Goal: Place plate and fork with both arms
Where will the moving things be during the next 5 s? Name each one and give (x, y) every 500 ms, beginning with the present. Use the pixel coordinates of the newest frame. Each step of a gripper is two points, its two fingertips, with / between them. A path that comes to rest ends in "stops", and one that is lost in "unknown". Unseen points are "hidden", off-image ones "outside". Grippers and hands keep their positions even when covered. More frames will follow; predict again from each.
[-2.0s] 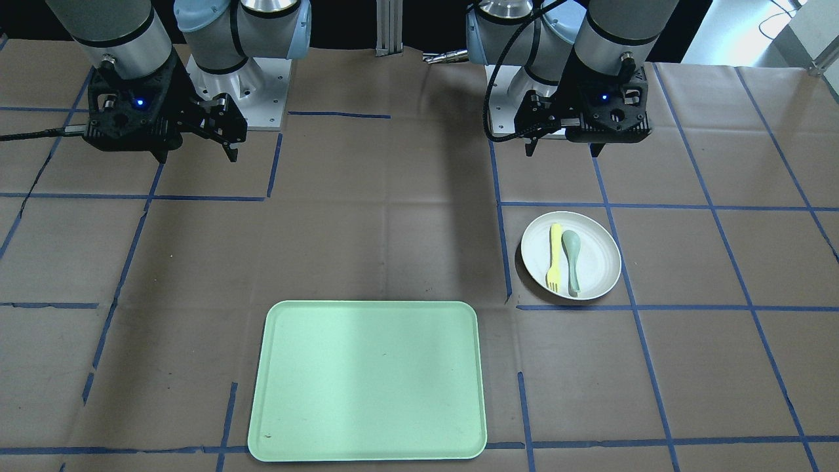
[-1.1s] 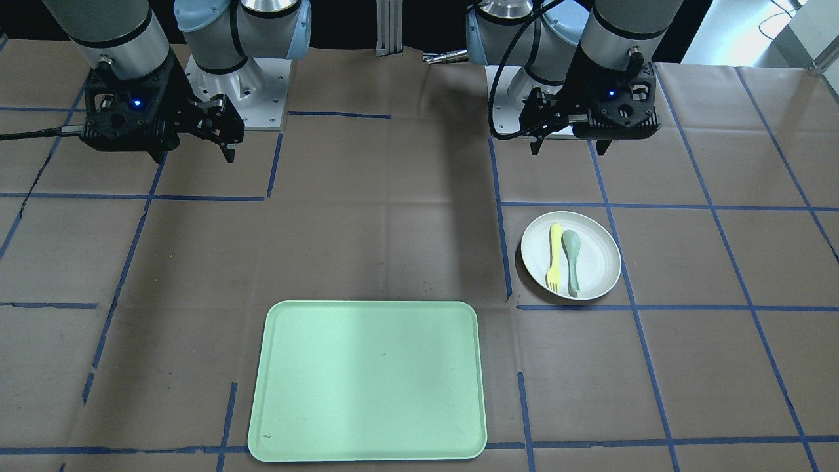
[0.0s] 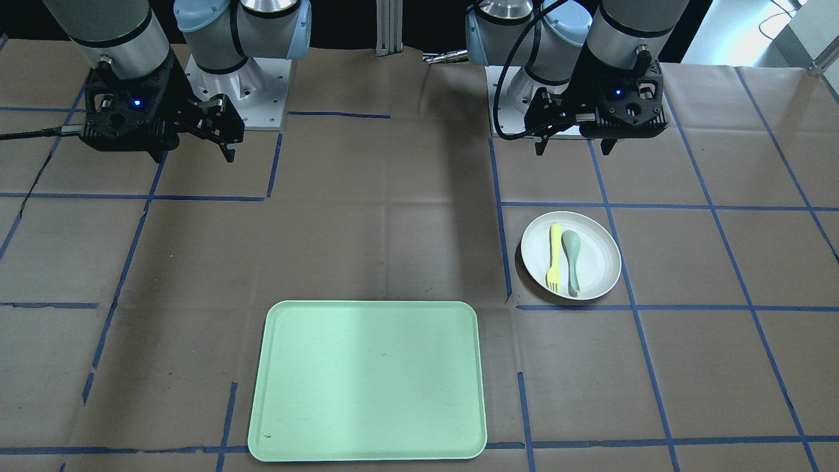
robot's left gripper: (600, 152)/(540, 152) (600, 137)/(540, 137) (625, 163)/(570, 159) (646, 198)/(598, 189) (643, 235)/(601, 227) (647, 262)/(610, 253) (637, 265)/(607, 258) (627, 264)/(604, 258) (616, 263)/(604, 260) stops

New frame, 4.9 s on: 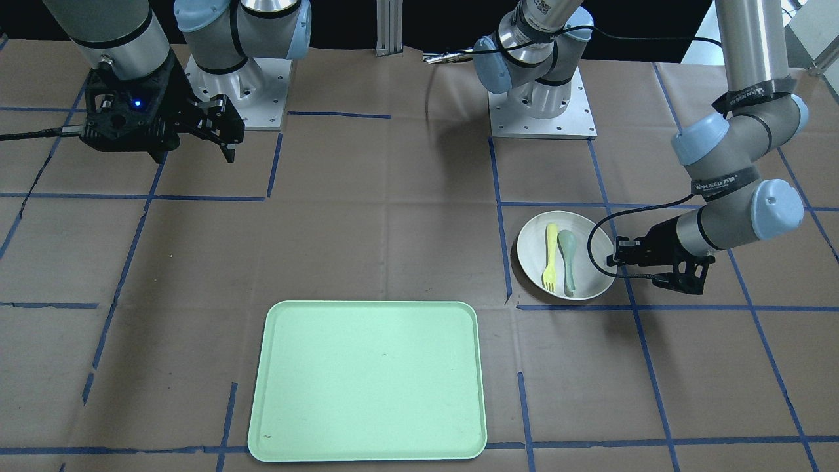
white round plate: (566, 254) (564, 261) (549, 271) (506, 296) (445, 332) (411, 355) (399, 366) (388, 378) stops
yellow plastic fork: (549, 257) (549, 265) (534, 277) (491, 300) (430, 335) (395, 357) (383, 369) (372, 380) stops
grey-green plastic spoon: (568, 261) (567, 267) (551, 279) (510, 304) (450, 340) (416, 362) (404, 373) (392, 384) stops
robot's left gripper: (610, 262)/(608, 261) (610, 264)/(608, 264) (602, 268)/(601, 268) (560, 301)/(558, 300) (486, 349)/(484, 348) (455, 384)/(453, 384) (449, 386)/(447, 386) (442, 383)/(440, 382) stops

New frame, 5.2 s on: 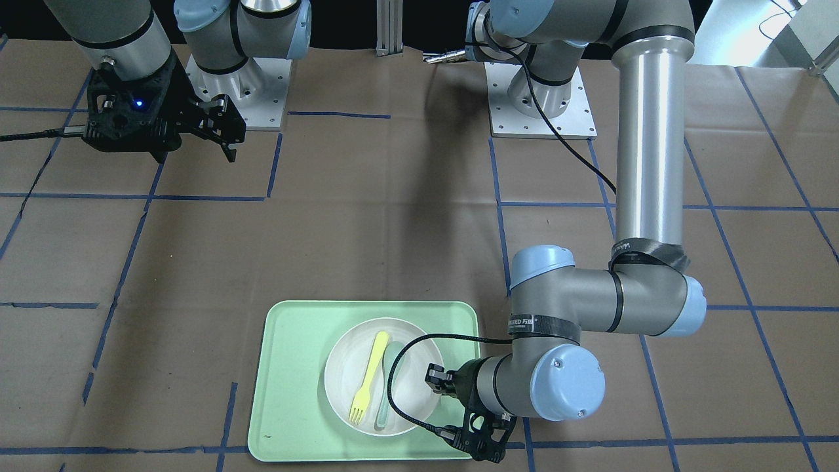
robot's left gripper: (440, 386)/(437, 385) (443, 390)/(433, 386) (486, 371)/(438, 354) (549, 255)/(488, 238) (579, 150)/(517, 134) (584, 123)/(524, 107) (604, 129)/(544, 118) (607, 132)/(546, 122) (594, 136)/(533, 124) (593, 138)/(532, 125) (594, 144)/(532, 131)
robot's right gripper: (232, 160)/(167, 161) (231, 160)/(167, 161) (231, 160)/(166, 161) (231, 160)/(166, 161) (232, 160)/(167, 161) (232, 161)/(167, 162) (229, 163)/(163, 164) (229, 207)/(158, 208) (315, 294)/(245, 293) (383, 329)/(322, 326) (390, 358)/(335, 356)

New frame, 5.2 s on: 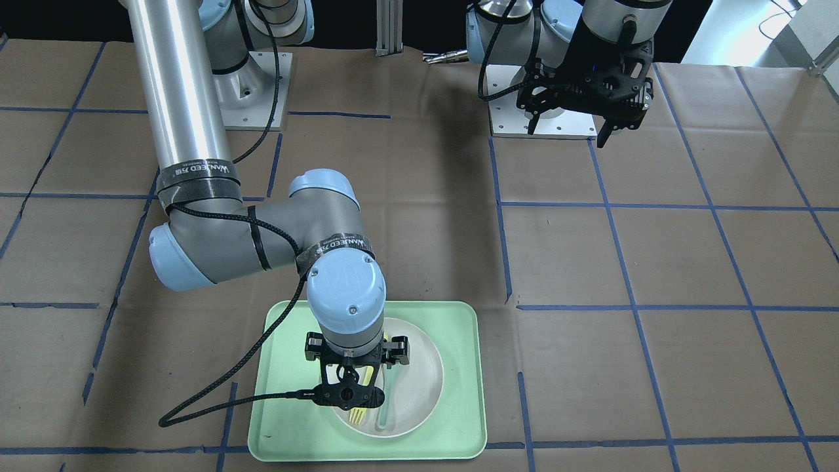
yellow plastic fork: (368, 378) (368, 378) (368, 378) (368, 378) (368, 378) (368, 378) (368, 379) (368, 380) (368, 384) (344, 384) (306, 381)
robot's right gripper: (389, 363)/(335, 360) (387, 367)/(337, 364) (381, 367)/(349, 365) (380, 366)/(354, 364) (382, 368)/(356, 365) (383, 367)/(357, 365) (383, 368)/(358, 366) (375, 368)/(365, 367) (376, 370)/(366, 369) (375, 366)/(364, 365) (336, 356)/(326, 356)

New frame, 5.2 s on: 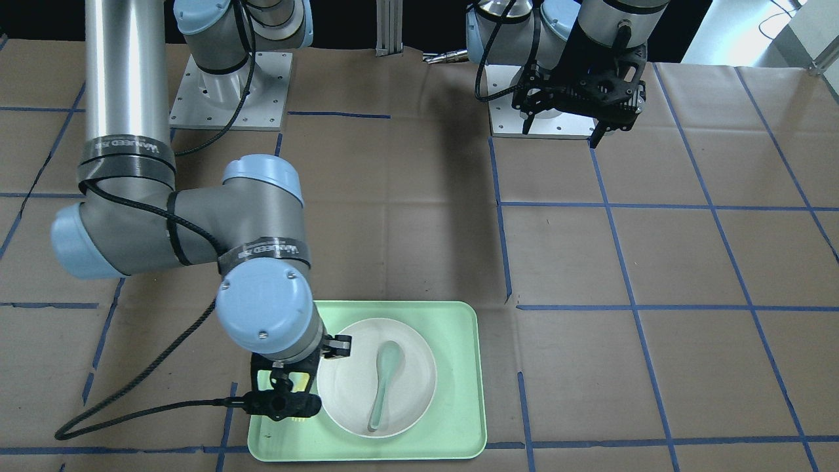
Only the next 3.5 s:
yellow plastic fork: (294, 380) (287, 384) (281, 388) stops
robot's right gripper: (312, 353)/(301, 352) (282, 366)/(271, 365) (290, 378)/(280, 377) (298, 373)/(269, 372) (277, 324)/(218, 328) (229, 226)/(165, 229) (226, 158)/(159, 160) (227, 161)/(162, 162)

